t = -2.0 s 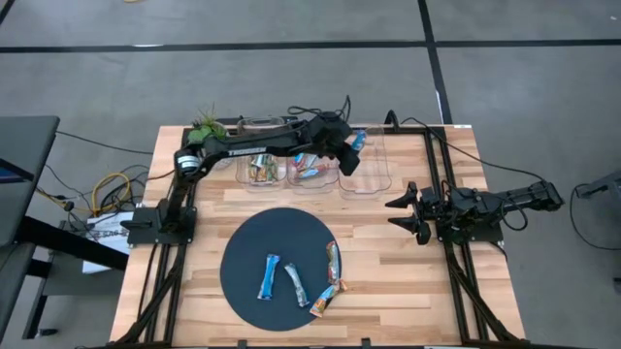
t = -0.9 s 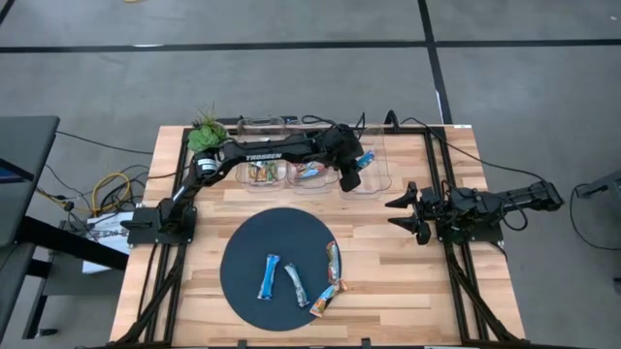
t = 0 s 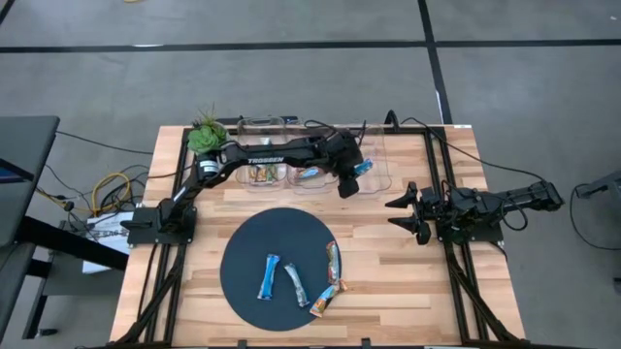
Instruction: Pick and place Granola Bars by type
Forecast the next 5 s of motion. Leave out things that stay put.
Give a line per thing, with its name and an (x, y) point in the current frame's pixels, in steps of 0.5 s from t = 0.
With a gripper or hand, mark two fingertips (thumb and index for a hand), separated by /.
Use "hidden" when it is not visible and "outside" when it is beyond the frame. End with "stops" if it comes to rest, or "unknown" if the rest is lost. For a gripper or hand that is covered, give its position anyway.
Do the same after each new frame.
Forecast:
blue granola bar: (355, 172) (351, 177) (354, 177) (356, 177) (359, 182) (361, 186) stops
robot's left gripper: (358, 173)/(359, 175) (354, 179)/(355, 182) (356, 178)/(357, 180) (359, 178)/(360, 181) (357, 179)/(359, 187) (367, 170)/(371, 178) (339, 200)/(344, 208) (295, 239)/(303, 246) (273, 262)/(281, 267) (269, 275)/(277, 278) (265, 272)/(272, 277)

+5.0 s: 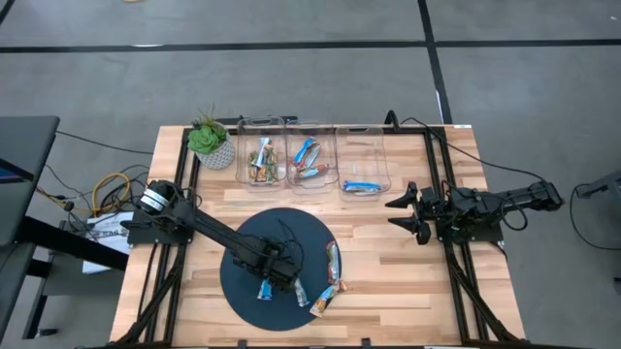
blue granola bar: (269, 276) (269, 276) (269, 276) (271, 277) (275, 274) (294, 250) (328, 201) (333, 169) (352, 164) (354, 174) (352, 177)
human hand: outside outside outside outside outside outside outside outside outside (541, 66)/(536, 73) (447, 81)/(448, 90)
robot's left gripper: (265, 272)/(272, 277) (265, 274)/(273, 278) (268, 275)/(275, 279) (270, 275)/(277, 280) (276, 277)/(278, 278) (298, 251)/(300, 252) (333, 196)/(334, 197) (333, 166)/(334, 168) (357, 159)/(358, 161) (357, 174)/(357, 176) (355, 177)/(355, 179)

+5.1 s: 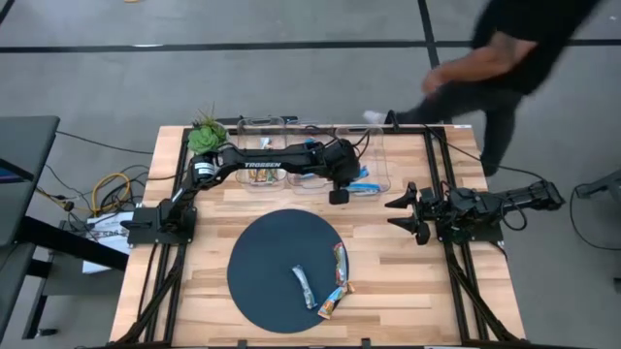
blue granola bar: (351, 177) (359, 182) (364, 185) stops
human hand: (423, 85)/(426, 94) outside outside (232, 12)/(237, 17) outside outside outside outside outside outside outside
robot's left gripper: (354, 178)/(354, 180) (354, 174)/(354, 184) (363, 164)/(363, 174) (353, 193)/(348, 203) (334, 240)/(324, 246) (341, 257)/(330, 261) (346, 264)/(336, 267) (345, 262)/(335, 265) (347, 257)/(342, 259) (347, 247)/(347, 248) (346, 210)/(346, 212)

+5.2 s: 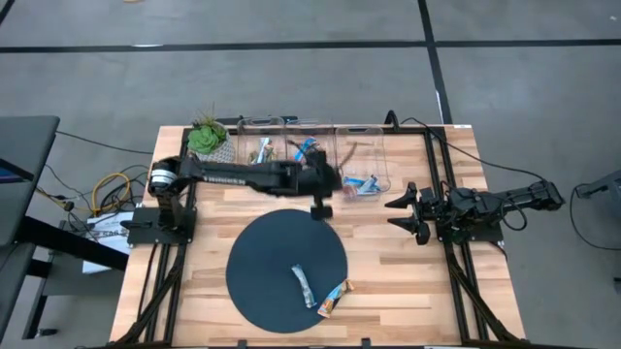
robot's left gripper: (337, 184)/(337, 186) (311, 143)/(312, 144) (309, 145)/(310, 146) (311, 143)/(313, 145) (334, 162)/(335, 166) (339, 198)/(338, 210) (313, 242)/(308, 255) (302, 273)/(293, 283) (309, 277)/(300, 285) stops

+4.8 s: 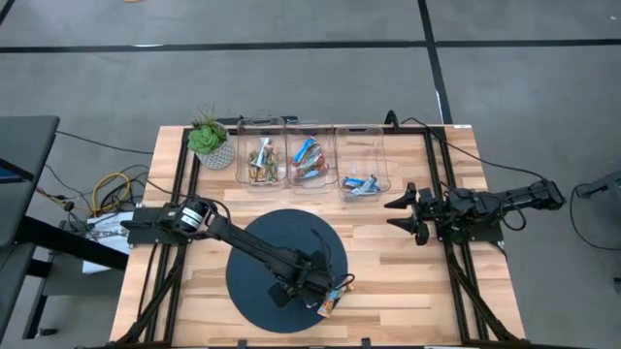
silver-blue granola bar: (304, 286) (305, 288) (323, 262) (342, 226) (353, 179) (363, 157) (366, 167) (361, 174) (358, 181) stops
robot's left gripper: (309, 280)/(300, 287) (305, 282)/(300, 287) (320, 273)/(319, 276) (342, 225)/(342, 228) (357, 161)/(358, 163) (366, 156)/(366, 158) (365, 171)/(365, 173) (361, 172)/(362, 175) (362, 166)/(365, 175) (366, 168)/(368, 179) (352, 211)/(353, 221)

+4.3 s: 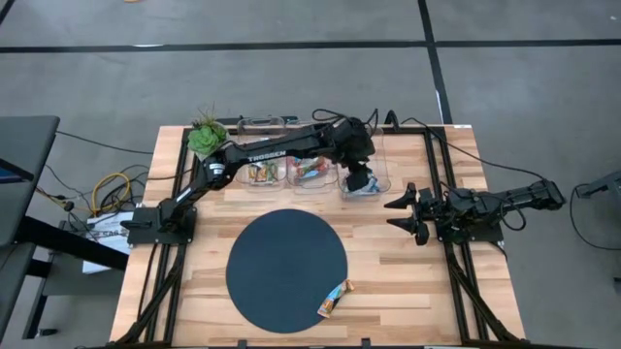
orange granola bar: (335, 298) (335, 298) (335, 298) (335, 298) (335, 298) (335, 298) (335, 298) (335, 298) (336, 298) (341, 290) (343, 270)
robot's left gripper: (369, 162)/(371, 171) (359, 187)/(360, 198) (345, 247)/(346, 259) (337, 279)/(340, 291) (336, 283)/(341, 293) (334, 290)/(339, 300) (332, 289)/(338, 307) (329, 285)/(335, 304) (330, 289)/(335, 306) (333, 299)/(334, 304) (343, 278)/(343, 281)

